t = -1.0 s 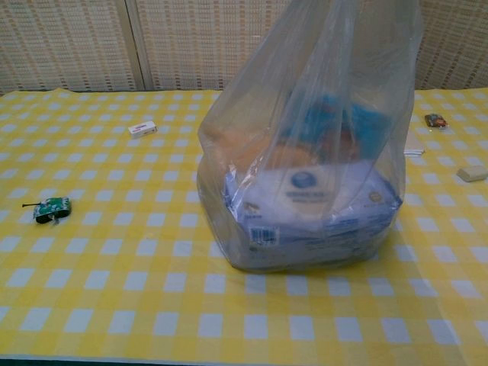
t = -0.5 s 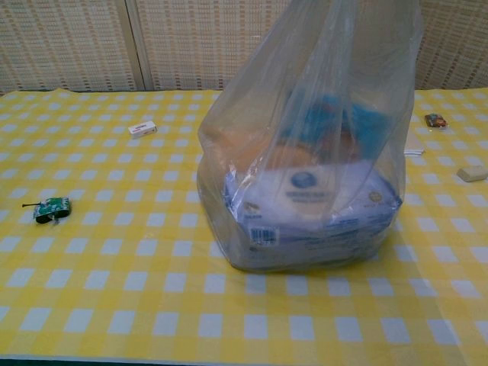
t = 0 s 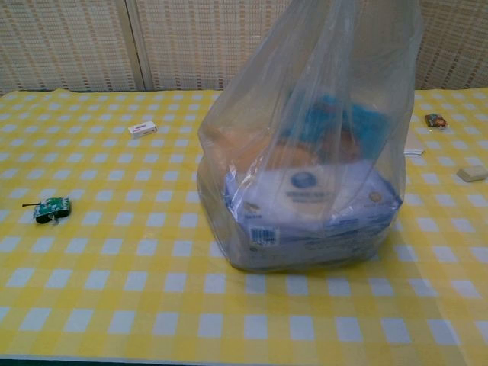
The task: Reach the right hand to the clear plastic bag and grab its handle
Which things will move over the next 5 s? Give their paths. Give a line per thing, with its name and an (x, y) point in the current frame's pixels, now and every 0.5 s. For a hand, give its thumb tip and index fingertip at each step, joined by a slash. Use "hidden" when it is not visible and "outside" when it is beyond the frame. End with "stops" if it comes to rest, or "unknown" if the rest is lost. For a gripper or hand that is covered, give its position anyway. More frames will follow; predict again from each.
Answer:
clear plastic bag of groceries: (307, 145) (307, 145) (307, 145) (307, 145) (307, 145) (307, 145) (307, 145) (307, 145) (304, 145) (300, 142) (301, 136)
black right robot hand: outside (474, 0)/(454, 0) (445, 0)/(406, 0) (426, 0)/(388, 0) (414, 0)/(376, 0) (390, 0)/(350, 0) (370, 0)/(330, 0) (351, 0)/(310, 0) (316, 0)/(276, 0) (278, 0)/(236, 0) (286, 0)/(245, 0)

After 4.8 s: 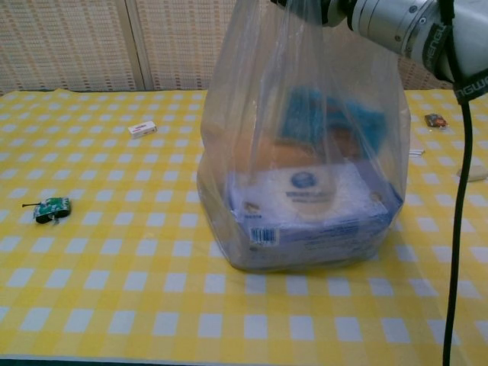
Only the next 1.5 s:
clear plastic bag of groceries: (302, 137) (300, 135) (274, 94) (249, 66)

